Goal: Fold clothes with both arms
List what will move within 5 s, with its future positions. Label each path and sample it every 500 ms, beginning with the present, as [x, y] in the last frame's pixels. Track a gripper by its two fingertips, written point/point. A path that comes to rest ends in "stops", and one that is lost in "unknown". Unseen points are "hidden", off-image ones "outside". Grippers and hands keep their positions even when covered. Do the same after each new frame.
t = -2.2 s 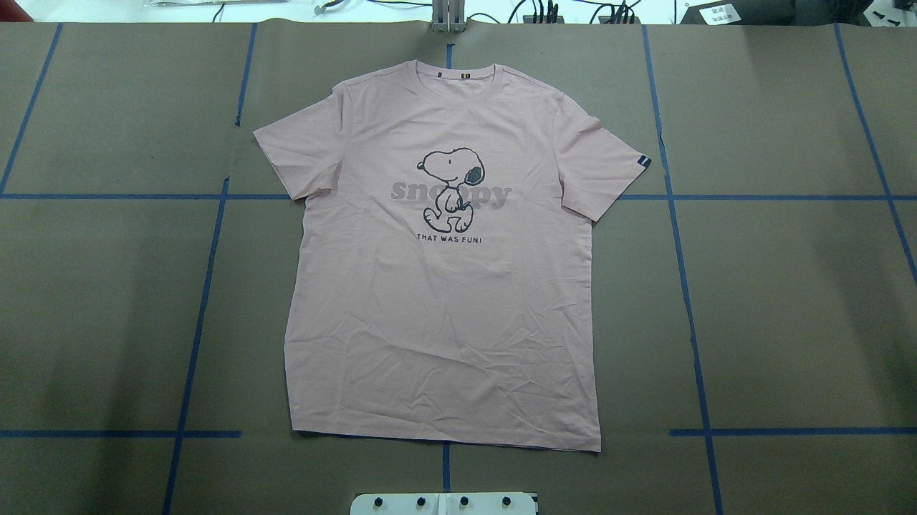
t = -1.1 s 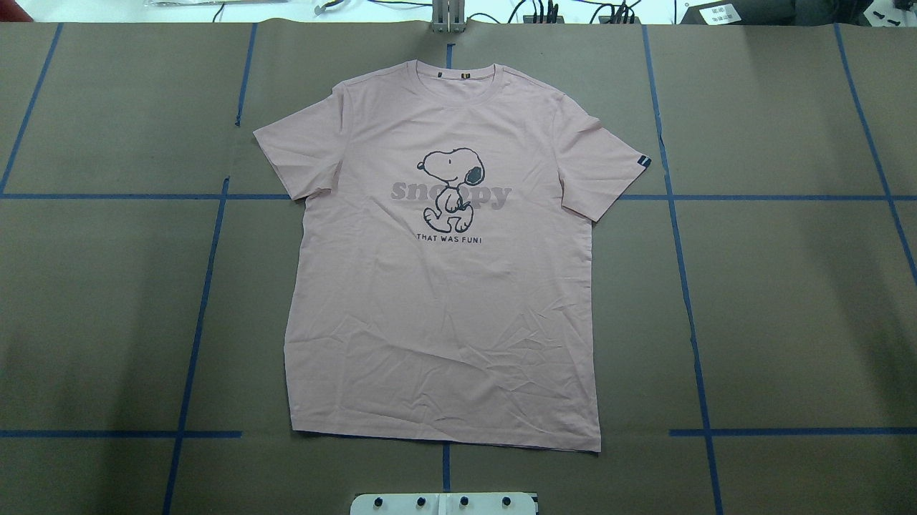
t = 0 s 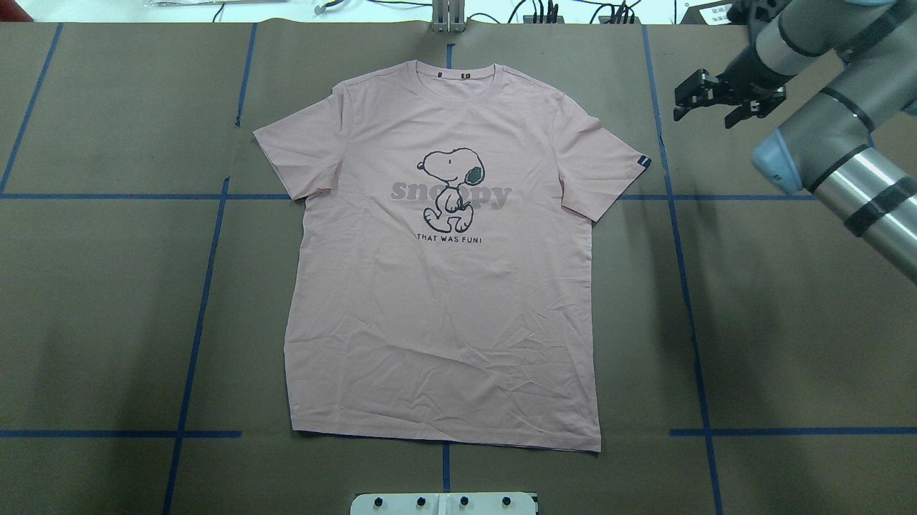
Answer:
robot's right gripper: [674, 119]/[722, 126] [627, 133]/[662, 144] [627, 148]/[653, 156] [635, 154]/[655, 160] [640, 157]/[651, 160] [640, 155]/[640, 156] [638, 153]/[640, 153] [632, 153]/[652, 159] [634, 158]/[653, 164] [637, 161]/[654, 166] [645, 164]/[645, 164]

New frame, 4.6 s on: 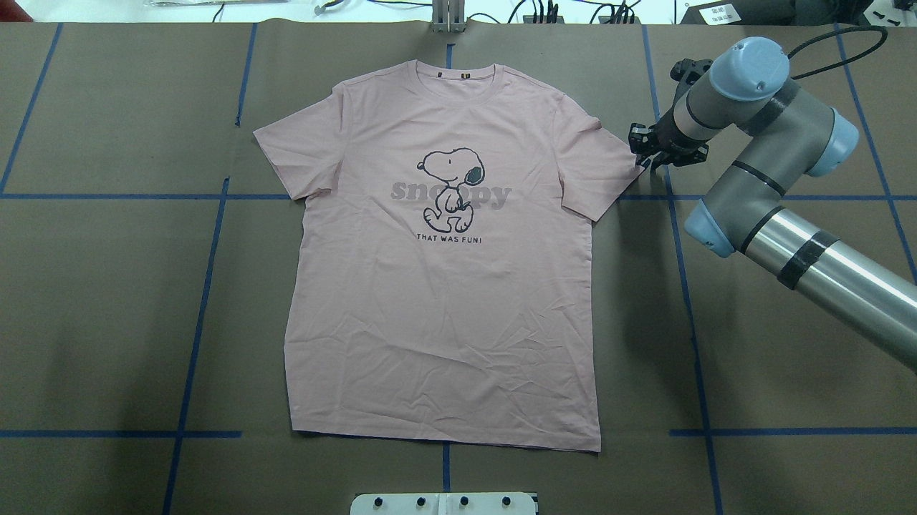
robot's left gripper: outside outside outside outside outside outside outside [14, 162]/[54, 162] [156, 148]/[200, 142] [220, 139]/[263, 134] [241, 137]/[276, 135]
robot's right gripper: [638, 161]/[653, 166] [645, 164]/[645, 164] [631, 155]/[631, 155] [583, 145]/[583, 145] [531, 145]/[531, 145] [519, 138]/[520, 139] [502, 126]/[533, 141] [516, 139]/[561, 160] [565, 170]/[614, 194] [588, 181]/[637, 205] [598, 183]/[647, 207]

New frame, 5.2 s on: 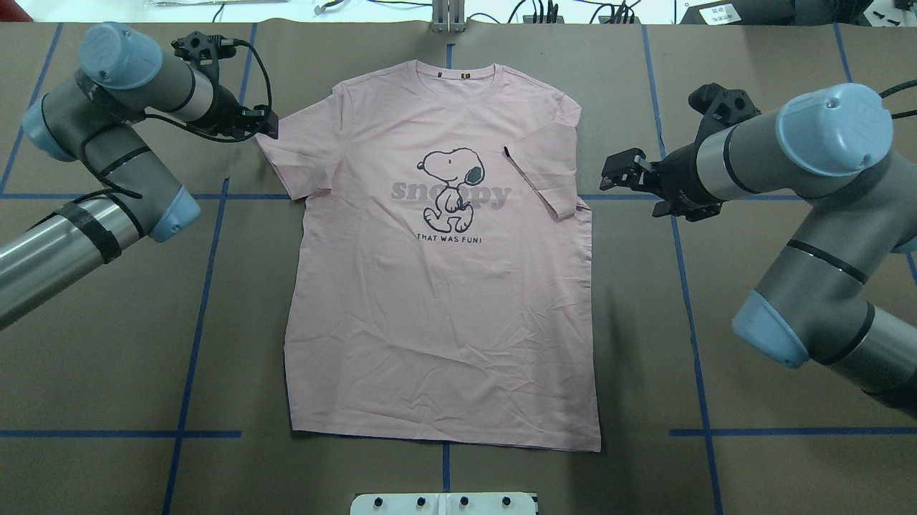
robot's left gripper: [246, 137]/[277, 135] [250, 132]/[278, 130] [254, 136]/[275, 136] [265, 136]/[266, 136] [309, 131]/[309, 131] [369, 128]/[370, 128] [372, 124]/[376, 123] [356, 167]/[383, 157] [329, 202]/[357, 190] stops
robot's right gripper: [604, 186]/[652, 210] [607, 188]/[655, 212] [607, 188]/[655, 212] [606, 187]/[654, 211] [607, 186]/[655, 211] [611, 189]/[660, 214] [612, 190]/[660, 214] [602, 192]/[650, 216] [553, 285]/[598, 314] [549, 400]/[586, 424] [565, 421]/[599, 446]

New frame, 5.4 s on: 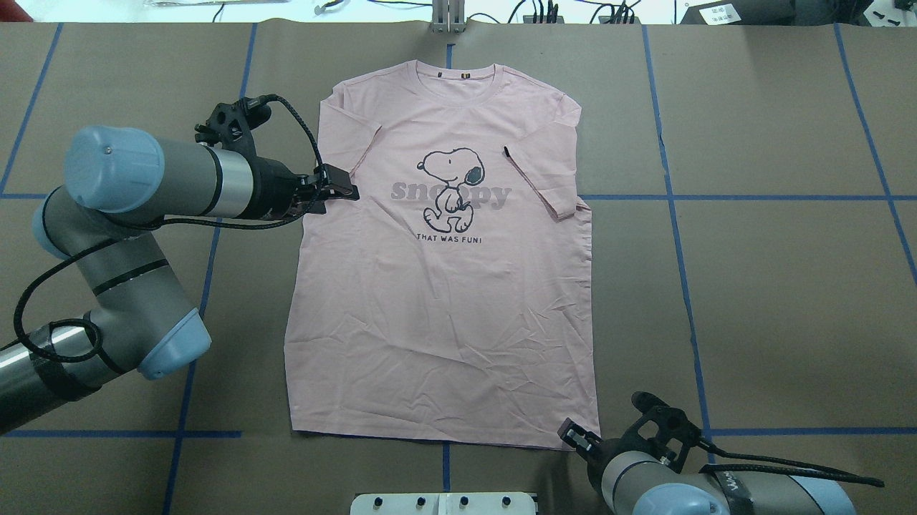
pink Snoopy T-shirt: [446, 259] [446, 259] [446, 259] [446, 259] [455, 263] [463, 270] stops
robot's left gripper: [327, 205]/[357, 192] [326, 206]/[356, 193] [325, 206]/[356, 193] [310, 216]/[340, 200] [262, 263]/[295, 246] [269, 327]/[306, 307] [296, 413]/[335, 393] [305, 438]/[341, 422] [311, 447]/[340, 435] [322, 447]/[344, 438] [333, 441]/[333, 441]
robot's right gripper: [572, 430]/[605, 455] [574, 435]/[604, 458] [587, 443]/[592, 446] [587, 444]/[588, 444] [616, 443]/[617, 443] [628, 447]/[628, 448] stops

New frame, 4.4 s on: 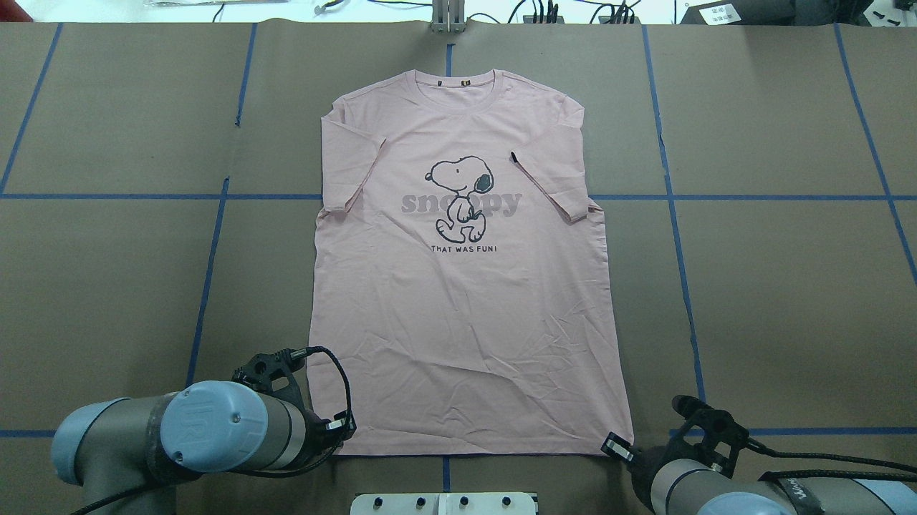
pink Snoopy T-shirt: [463, 270] [463, 270] [462, 271] [459, 247] [457, 211] [456, 193] [455, 175] [453, 168] stops
robot's left gripper: [320, 447]/[344, 437] [332, 442]/[333, 442] [334, 440]/[335, 440] [326, 363]/[327, 363] [330, 231]/[331, 230] [327, 138]/[328, 138] [331, 107]/[331, 107] [327, 104]/[328, 104] [334, 101]/[334, 101] [328, 99]/[341, 97] [318, 82]/[339, 77]
robot's right gripper: [625, 450]/[625, 451] [624, 451]/[624, 451] [621, 446]/[622, 446] [608, 367]/[609, 367] [593, 227]/[594, 228] [596, 132]/[596, 133] [582, 106]/[583, 106] [580, 107]/[581, 108] [580, 110]/[580, 110] [577, 107]/[582, 109] [567, 114]/[592, 125]

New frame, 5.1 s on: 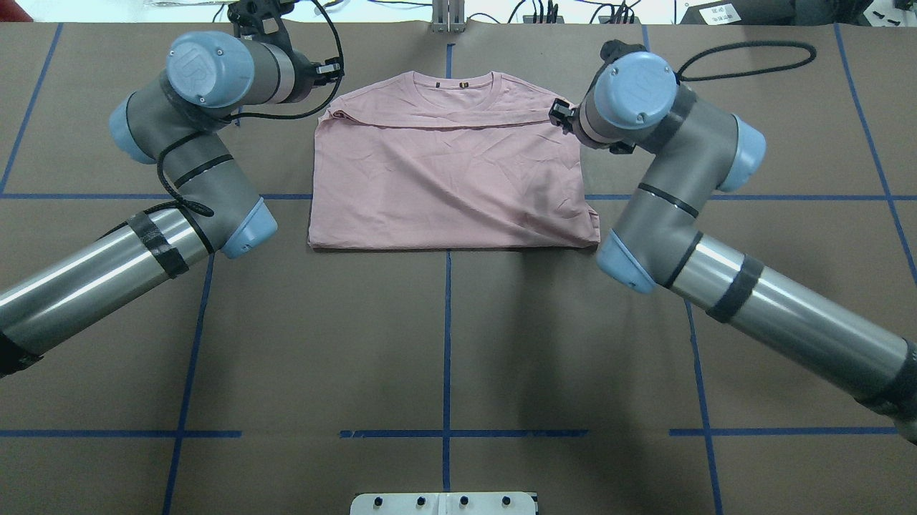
pink Snoopy T-shirt: [451, 166] [451, 166] [451, 166] [451, 166] [451, 166] [458, 173] [490, 215] [521, 291] [528, 322] stops
robot's left gripper: [316, 82]/[337, 77] [312, 83]/[336, 77] [312, 83]/[337, 77] [308, 86]/[333, 80] [307, 87]/[332, 81] [303, 89]/[328, 83] [292, 93]/[317, 86] [296, 104]/[319, 92] [324, 150]/[347, 134] [334, 211]/[361, 192] [345, 282]/[375, 266]
robot's right gripper: [568, 130]/[594, 143] [577, 205]/[608, 223] [577, 230]/[609, 250] [579, 237]/[609, 255] [590, 242]/[599, 248] [601, 250]/[601, 250] [628, 314]/[628, 314] [608, 452]/[608, 452] [590, 498]/[618, 511] [577, 439]/[636, 469] [563, 410]/[619, 440]

